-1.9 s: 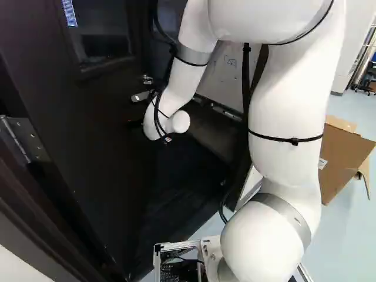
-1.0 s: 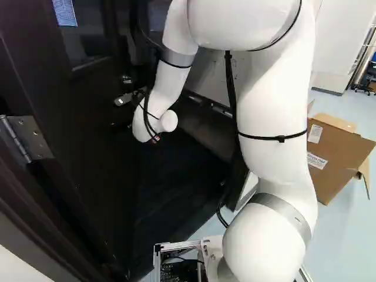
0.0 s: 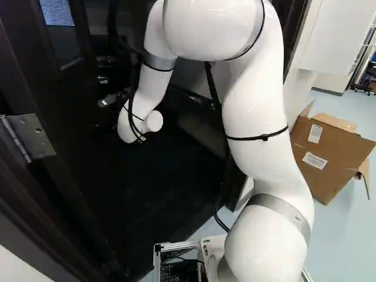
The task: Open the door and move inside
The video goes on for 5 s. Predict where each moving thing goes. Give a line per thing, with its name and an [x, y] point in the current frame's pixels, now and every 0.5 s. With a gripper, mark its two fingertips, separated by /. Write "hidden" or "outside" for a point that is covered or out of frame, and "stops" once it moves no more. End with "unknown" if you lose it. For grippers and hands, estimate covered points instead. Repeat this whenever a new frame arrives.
dark door with window: [66, 121] [61, 123] [56, 125] [52, 128] [48, 130] [45, 134] [43, 136] stops
robot's right gripper: [97, 126]/[119, 113] [88, 127]/[111, 113] [80, 128]/[103, 114] [73, 129]/[96, 115] [65, 132]/[89, 116] [57, 135]/[82, 118] [53, 136]/[79, 119] [56, 136]/[81, 119] [66, 134]/[91, 118] [80, 131]/[104, 116] [94, 127]/[118, 114]

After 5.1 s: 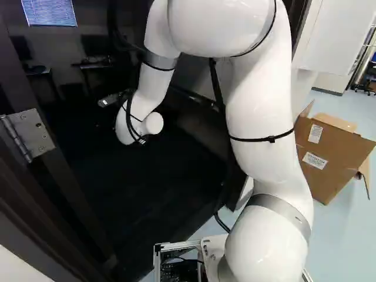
robot's right gripper: [97, 126]/[121, 114] [111, 123]/[134, 113] [122, 122]/[145, 113] [131, 123]/[154, 115] [140, 124]/[164, 116] [150, 124]/[173, 117] [160, 123]/[183, 117] [170, 123]/[193, 118] [179, 122]/[203, 119] stops

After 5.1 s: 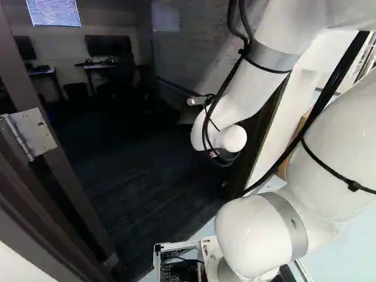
dark door with window: [45, 136] [41, 150] [38, 160] [42, 147] [51, 133] [67, 120] [74, 121] [65, 132] [55, 144] [50, 151] [47, 156]

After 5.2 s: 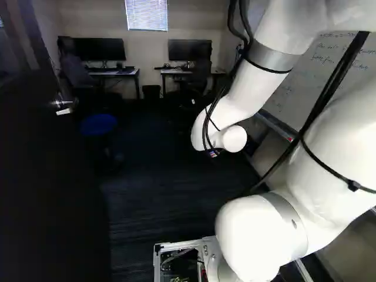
dark door with window: [46, 159] [43, 172] [39, 195] [36, 228] [30, 249] [21, 266] [8, 278] stops
robot's right gripper: [181, 122]/[204, 119] [181, 122]/[204, 119] [181, 122]/[204, 119] [181, 122]/[204, 119] [181, 122]/[204, 119] [181, 122]/[204, 119] [181, 122]/[204, 119] [181, 122]/[204, 119] [183, 123]/[206, 120] [189, 125]/[214, 123] [194, 128]/[219, 126]

